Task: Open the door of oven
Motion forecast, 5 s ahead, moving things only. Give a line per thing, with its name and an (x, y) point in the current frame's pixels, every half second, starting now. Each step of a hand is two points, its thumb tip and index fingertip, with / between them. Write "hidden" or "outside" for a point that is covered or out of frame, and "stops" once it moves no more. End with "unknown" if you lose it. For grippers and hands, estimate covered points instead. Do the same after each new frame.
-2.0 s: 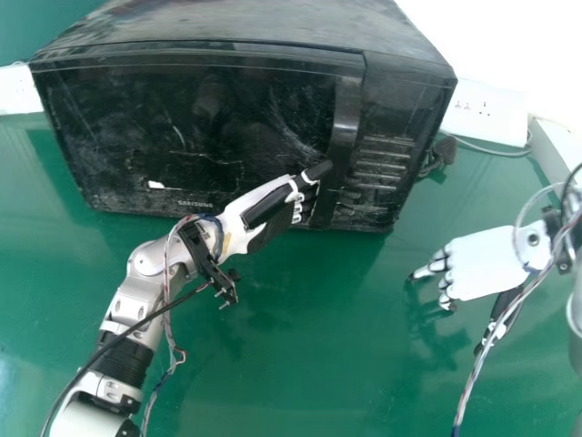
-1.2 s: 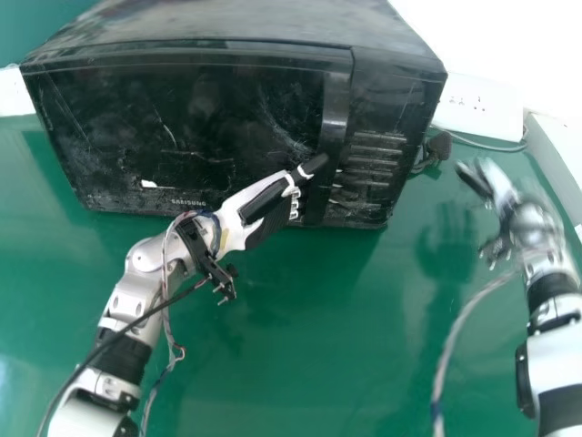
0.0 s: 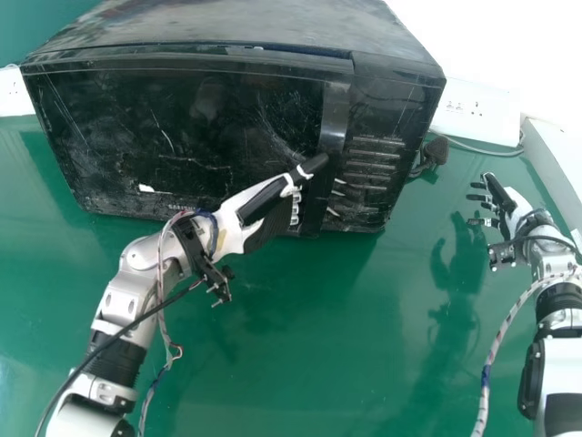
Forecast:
black microwave door: (194, 144) (194, 147) (194, 148) (194, 150) (193, 154) (190, 158) (187, 160) (183, 163) (179, 167) (174, 171) (169, 176)
left robot hand: (326, 157)/(353, 188) (328, 158)/(357, 193) (330, 157)/(357, 202) (327, 161)/(353, 213) (323, 170)/(353, 221) (319, 175)/(351, 231) (314, 176)/(345, 239) (305, 180)/(333, 248) (292, 190)/(319, 261) (279, 201)/(305, 275) (264, 214)/(286, 294)
right robot hand: (485, 175)/(470, 184) (485, 175)/(469, 185) (486, 175)/(469, 186) (487, 175)/(469, 186) (485, 175)/(468, 186) (483, 174)/(468, 184) (482, 173)/(466, 184) (480, 172)/(463, 184) (479, 172)/(462, 184) stops

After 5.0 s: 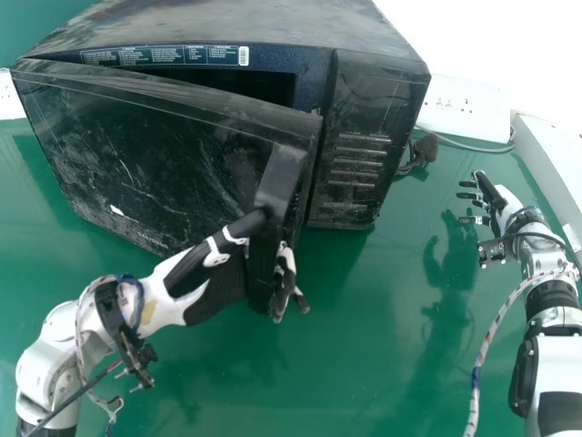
black microwave door: (169, 176) (162, 180) (156, 186) (147, 190) (133, 190) (118, 203) (96, 214) (72, 221) (52, 196) (40, 170) (49, 219)
left robot hand: (264, 214)/(286, 294) (245, 219)/(265, 310) (224, 229)/(244, 329) (177, 233)/(209, 349) (108, 222)/(148, 361) (66, 272)/(107, 376) (37, 300)/(82, 387) outside outside outside outside
right robot hand: (476, 171)/(458, 183) (474, 173)/(457, 185) (474, 175)/(456, 187) (473, 176)/(454, 188) (474, 179)/(457, 191) (475, 180)/(457, 193) (472, 180)/(454, 193) (471, 182)/(453, 195) (474, 195)/(457, 210) (480, 210)/(463, 224) (489, 200)/(472, 213)

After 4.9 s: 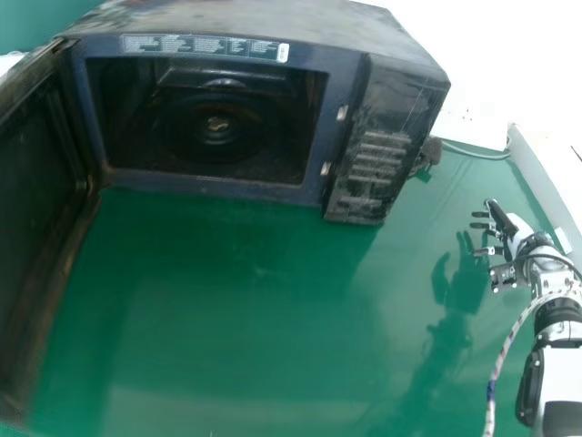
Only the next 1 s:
black microwave door: (38, 215) (92, 237) (155, 172)

